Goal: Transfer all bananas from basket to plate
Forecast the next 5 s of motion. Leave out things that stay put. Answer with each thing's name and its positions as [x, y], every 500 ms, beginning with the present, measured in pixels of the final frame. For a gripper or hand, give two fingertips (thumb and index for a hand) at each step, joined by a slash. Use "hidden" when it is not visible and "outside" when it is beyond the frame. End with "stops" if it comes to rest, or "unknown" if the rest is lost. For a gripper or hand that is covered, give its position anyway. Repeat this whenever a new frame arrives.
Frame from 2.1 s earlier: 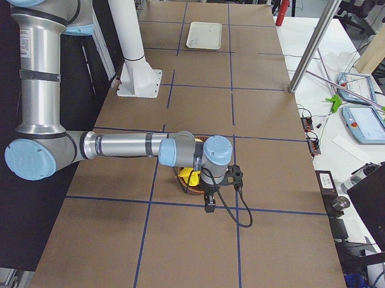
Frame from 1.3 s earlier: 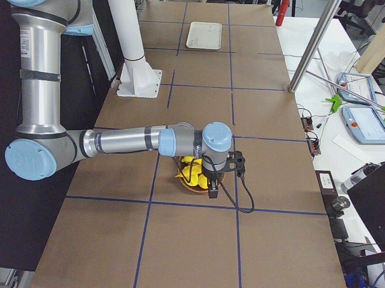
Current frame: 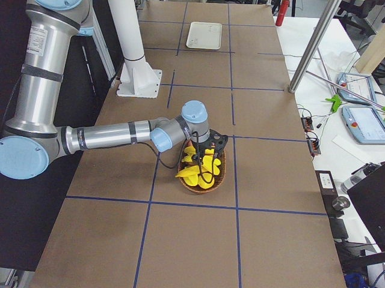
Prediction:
yellow banana: [211, 164] [211, 164] [211, 164] [212, 162] [213, 160] [217, 148] [221, 134] [225, 119] [225, 101] [223, 86] [221, 72]
robot's left gripper: outside/[211, 1] outside/[211, 1] outside/[211, 1] outside/[211, 1] outside/[211, 1] outside/[211, 1] outside/[216, 1] outside/[220, 4] [221, 13]/[221, 15] [218, 25]/[223, 26] [216, 34]/[224, 34]
robot's right gripper: [209, 149]/[202, 163] [205, 154]/[198, 166] [203, 155]/[197, 166] [202, 155]/[199, 162] [204, 153]/[201, 159] [210, 148]/[209, 155] [217, 134]/[217, 141] [220, 114]/[220, 120] [217, 96]/[217, 102] [217, 82]/[216, 88] [214, 67]/[214, 74]

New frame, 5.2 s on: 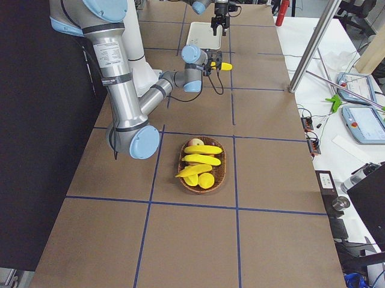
yellow banana: [221, 66] [216, 59] [214, 55] [213, 54] [212, 52] [211, 52] [212, 46] [212, 40] [212, 36] [211, 31] [210, 27]
robot's left gripper: [215, 38]/[223, 38] [213, 46]/[222, 46] [209, 53]/[219, 53] [208, 56]/[216, 57] [210, 57]/[214, 58] [210, 57]/[214, 58] [212, 56]/[216, 56] [216, 46]/[219, 47] [212, 34]/[214, 35] [211, 27]/[212, 29] [211, 27]/[212, 28]
robot's right gripper: [212, 62]/[212, 68] [207, 54]/[207, 60] [205, 51]/[205, 57] [204, 50]/[204, 56] [202, 50]/[202, 56] [200, 46]/[201, 57] [206, 49]/[206, 65] [218, 72]/[217, 87] [221, 107]/[224, 122] [215, 135]/[222, 150] [211, 143]/[219, 158]

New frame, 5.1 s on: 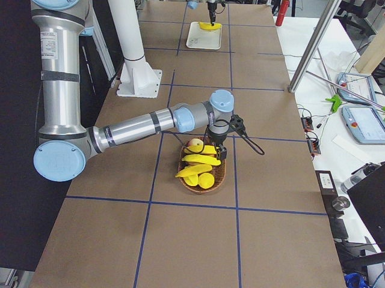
tapered yellow banana: [195, 170] [195, 170] [195, 170] [195, 171] [195, 171] [199, 170] [204, 167] [220, 152] [224, 118] [224, 90] [218, 74]
robot's left gripper: [211, 26]/[212, 28] [213, 17]/[215, 20] [215, 16]/[217, 19] [215, 16]/[217, 19] [215, 16]/[217, 19] [215, 16]/[217, 19] [215, 16]/[217, 19] [216, 16]/[217, 18] [218, 17]/[220, 18] [220, 22]/[225, 21] [222, 30]/[230, 28]
robot's right gripper: [211, 143]/[219, 158] [210, 142]/[216, 159] [196, 155]/[203, 171] [189, 162]/[197, 175] [189, 170]/[194, 179] [190, 167]/[193, 174] [198, 169]/[201, 176] [212, 151]/[215, 158] [220, 115]/[221, 122] [217, 83]/[217, 89] [208, 62]/[208, 68]

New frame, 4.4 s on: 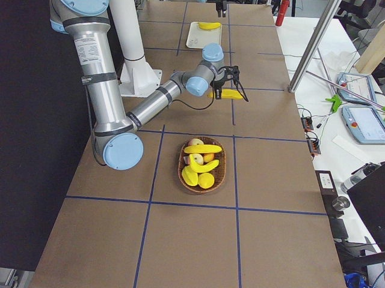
tapered yellow banana: [226, 94] [220, 78] [213, 62] [209, 53] [208, 50] hidden hidden hidden hidden [212, 28] [210, 28]
robot's left gripper: [219, 20]/[223, 20] [222, 27]/[229, 26] [220, 35]/[229, 34] [215, 45]/[225, 44] [208, 53]/[217, 52] [206, 56]/[213, 56] [208, 57]/[211, 57] [209, 56]/[213, 56] [217, 44]/[220, 44] [215, 34]/[217, 35] [213, 31]/[214, 32]
robot's right gripper: [219, 93]/[220, 99] [211, 66]/[210, 72] [203, 56]/[203, 62] [199, 50]/[199, 56] [198, 48]/[198, 53] [198, 47]/[198, 53] [198, 44]/[198, 53] [203, 44]/[202, 57] [211, 66]/[211, 79] [214, 94]/[217, 106] [208, 113]/[213, 126]

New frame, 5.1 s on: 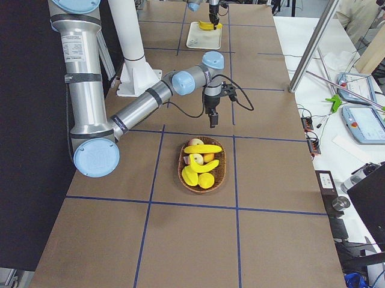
curved yellow banana: [203, 166] [203, 166] [203, 166] [203, 166] [203, 166] [203, 166] [206, 161] [212, 155] [217, 148] [220, 127] [223, 103]
robot's left gripper: [212, 30]/[214, 32] [212, 20]/[215, 23] [215, 17]/[218, 19] [215, 17]/[218, 19] [215, 17]/[218, 19] [215, 17]/[218, 19] [215, 17]/[218, 19] [215, 17]/[218, 19] [215, 17]/[218, 19] [218, 19]/[222, 20] [222, 26]/[228, 26]
robot's right gripper: [208, 114]/[212, 127] [203, 121]/[208, 135] [198, 142]/[204, 156] [197, 154]/[200, 169] [197, 161]/[199, 174] [196, 162]/[197, 172] [193, 163]/[195, 172] [196, 158]/[198, 165] [208, 152]/[210, 159] [222, 120]/[224, 126] [222, 99]/[224, 104]

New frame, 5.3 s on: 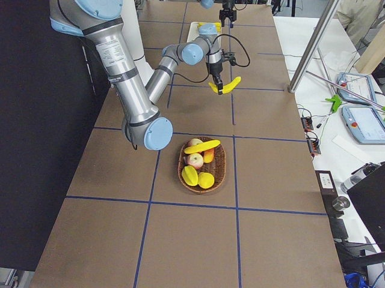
curved yellow banana: [226, 87] [218, 78] [212, 70] [210, 64] [209, 63] [207, 63] [206, 63] [205, 62] [206, 64] [210, 79] [213, 91]
red bottle: hidden hidden hidden [289, 6] [284, 11] stops
human hand: outside outside outside [370, 7]/[373, 10] [356, 6]/[359, 9] [360, 7]/[363, 10] [364, 8]/[367, 11] [366, 14]/[369, 18] [365, 23]/[368, 26] outside outside
robot's left gripper: [223, 29]/[231, 30] [221, 33]/[230, 35] [217, 40]/[226, 44] [211, 48]/[220, 52] [208, 54]/[217, 58] [207, 57]/[216, 61] [208, 59]/[215, 62] [209, 60]/[214, 62] [210, 60]/[214, 62] [208, 58]/[216, 62] [208, 56]/[217, 61]
robot's right gripper: [219, 91]/[221, 94] [211, 81]/[212, 84] [206, 73]/[208, 75] [204, 69]/[205, 71] [204, 68]/[204, 70] [203, 67]/[204, 68] [203, 66]/[204, 68] [204, 67]/[205, 68] [204, 67]/[205, 68] [203, 66]/[205, 68] [202, 64]/[204, 67]

